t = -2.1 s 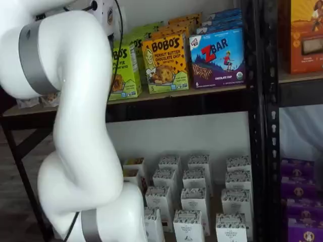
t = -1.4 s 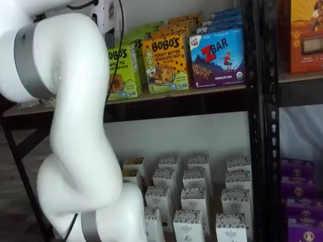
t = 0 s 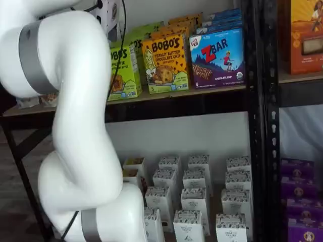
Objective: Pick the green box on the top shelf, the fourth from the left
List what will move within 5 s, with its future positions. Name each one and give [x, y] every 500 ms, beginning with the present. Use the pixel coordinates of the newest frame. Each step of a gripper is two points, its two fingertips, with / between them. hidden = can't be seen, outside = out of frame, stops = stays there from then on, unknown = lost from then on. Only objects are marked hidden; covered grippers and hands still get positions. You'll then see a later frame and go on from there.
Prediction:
white gripper with black fingers: [107, 62]/[110, 53] [111, 60]/[113, 52] [116, 58]/[118, 51] [118, 58]/[120, 52] [116, 59]/[118, 52] [115, 57]/[117, 51] [115, 58]/[117, 52] [114, 62]/[116, 55] [114, 64]/[116, 57] stops

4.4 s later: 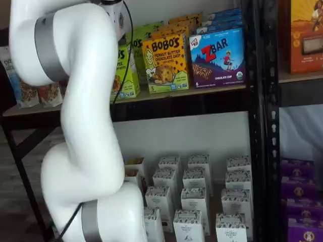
green Bobo's apple pie box: [116, 72] [116, 72] [116, 72] [116, 72] [116, 72] [115, 70] [114, 68] [113, 66] [113, 68] [115, 73] [117, 78]
white gripper with black fingers: [114, 65]/[116, 58] [114, 66]/[116, 59] [114, 67]/[116, 60] [114, 66]/[116, 61] [114, 66]/[116, 61] [113, 64]/[115, 60] [111, 61]/[113, 56] [109, 59]/[111, 55] [109, 60]/[111, 56] [111, 64]/[113, 60] [113, 68]/[115, 64]

